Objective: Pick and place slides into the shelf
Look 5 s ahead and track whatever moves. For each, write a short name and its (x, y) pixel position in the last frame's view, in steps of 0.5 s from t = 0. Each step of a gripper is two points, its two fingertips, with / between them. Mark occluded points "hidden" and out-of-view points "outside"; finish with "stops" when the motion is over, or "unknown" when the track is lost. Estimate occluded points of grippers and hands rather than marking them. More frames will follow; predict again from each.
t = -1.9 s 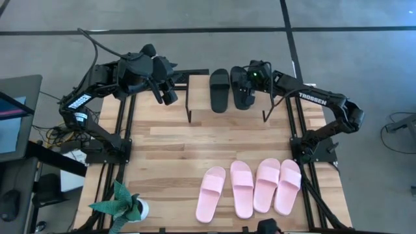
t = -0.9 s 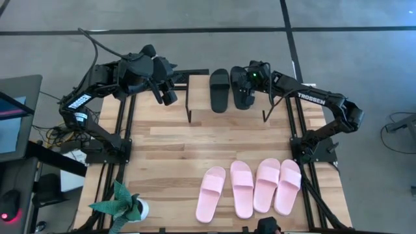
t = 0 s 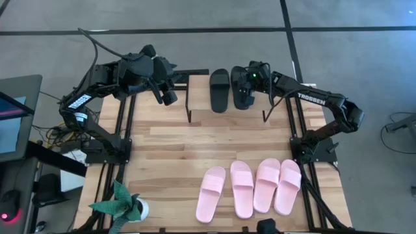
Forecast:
robot's left gripper: (177, 67)/(181, 75) (177, 67)/(181, 75) (177, 67)/(181, 75) (176, 67)/(181, 75) (176, 66)/(181, 75) (176, 66)/(180, 75) (176, 66)/(180, 75) (176, 66)/(180, 75) (176, 66)/(180, 75) (176, 66)/(180, 75) (199, 95)/(199, 103)
robot's right gripper: (240, 82)/(240, 82) (240, 83)/(240, 83) (240, 82)/(240, 82) (239, 84)/(239, 84) (239, 84)/(239, 84) (239, 84)/(239, 84) (239, 86)/(240, 84) (239, 87)/(240, 83) (238, 87)/(239, 83) (241, 87)/(241, 84) (251, 99)/(252, 95)

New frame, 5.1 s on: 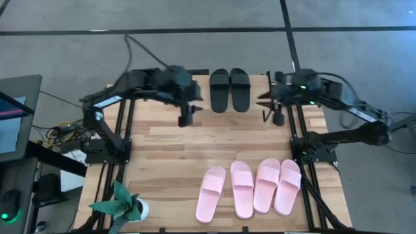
pink slide: (211, 194) (211, 194) (211, 194) (211, 194) (211, 194) (211, 194) (211, 194) (211, 193) (210, 176) (209, 153) (210, 143)
robot's left gripper: (202, 101)/(202, 109) (216, 121)/(217, 127) (218, 149)/(217, 157) (221, 157)/(220, 166) (221, 178)/(220, 186) (217, 186)/(216, 193) (213, 187)/(212, 194) (212, 183)/(212, 187) (207, 168)/(207, 168) (209, 144)/(209, 144) (211, 135)/(211, 135)
robot's right gripper: (257, 103)/(257, 99) (272, 115)/(271, 111) (268, 125)/(268, 122) (270, 134)/(268, 130) (286, 136)/(285, 132) (296, 125)/(294, 121) (297, 124)/(296, 120) (297, 123)/(296, 119) stops

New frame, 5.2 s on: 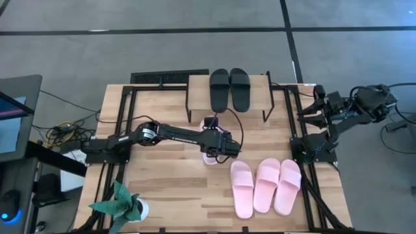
pink slide: (209, 141) (206, 143) (203, 146) (202, 143) (202, 137) (202, 131) (201, 131) (201, 132) (201, 133) (200, 136) (201, 139)
robot's left gripper: (211, 132)/(211, 132) (207, 135)/(207, 135) (200, 136)/(200, 136) (203, 129)/(203, 129) (201, 123)/(201, 123) (201, 119)/(201, 119) (201, 121)/(201, 121) (201, 122)/(201, 123) (201, 123)/(202, 127) (199, 131)/(200, 136) (202, 130)/(202, 135)
robot's right gripper: (296, 120)/(295, 115) (296, 120)/(295, 115) (296, 120)/(295, 115) (295, 114)/(295, 109) (295, 110)/(294, 106) (291, 110)/(291, 106) (288, 112)/(288, 108) (287, 113)/(287, 109) (287, 113)/(287, 109) (284, 120)/(284, 116) (279, 126)/(279, 122)

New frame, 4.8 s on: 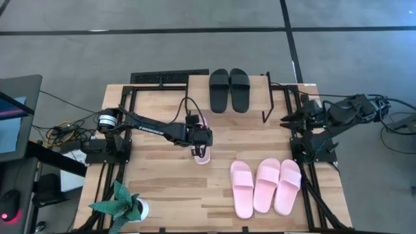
robot's left gripper: (201, 130)/(202, 135) (202, 130)/(202, 132) (204, 127)/(204, 127) (203, 125)/(204, 127) (203, 125)/(204, 130) (203, 127)/(203, 132) (203, 127)/(203, 132) (202, 127)/(202, 132) (192, 137)/(194, 142) (186, 133)/(188, 139) (182, 134)/(185, 139)
robot's right gripper: (279, 125)/(279, 121) (279, 127)/(279, 124) (279, 127)/(279, 123) (279, 127)/(279, 123) (279, 127)/(279, 123) (279, 127)/(279, 123) (279, 127)/(279, 123) (279, 128)/(279, 124) (269, 150)/(269, 146) (252, 177)/(252, 173) (245, 188)/(245, 184)

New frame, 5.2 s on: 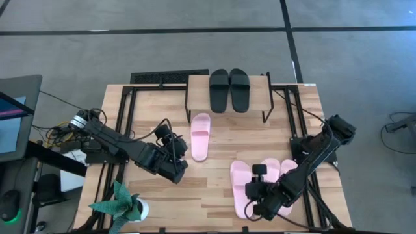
pink slide: (242, 189) (242, 189) (242, 189) (239, 181) (233, 168) (228, 155) (223, 145) (220, 139) stops
robot's right gripper: (246, 189)/(246, 185) (243, 191)/(243, 185) (244, 188)/(245, 179) (242, 180)/(243, 180) (238, 167)/(238, 167) (228, 147)/(228, 147) (223, 137)/(223, 137) (220, 130)/(220, 130) (219, 129)/(219, 129) (218, 131)/(219, 128) (221, 135)/(222, 131)

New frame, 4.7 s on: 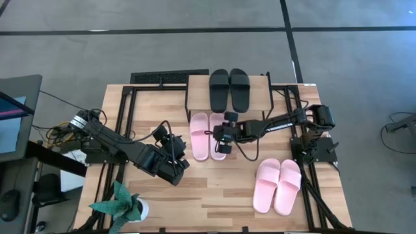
robot's left gripper: (182, 136)/(185, 141) (184, 137)/(187, 143) (188, 140)/(191, 145) (195, 162)/(196, 167) (197, 164)/(197, 164) (201, 165)/(201, 165) (202, 162)/(202, 162) (203, 162)/(203, 162) (203, 162)/(203, 162) (202, 163)/(202, 163) (203, 159)/(203, 159)
robot's right gripper: (219, 133)/(219, 129) (226, 136)/(227, 132) (244, 157)/(244, 153) (224, 177)/(224, 174) (216, 167)/(216, 167) (217, 166)/(217, 166) (216, 164)/(216, 164) (217, 161)/(217, 161) (217, 161)/(217, 161) (219, 160)/(219, 160) (220, 156)/(220, 156)

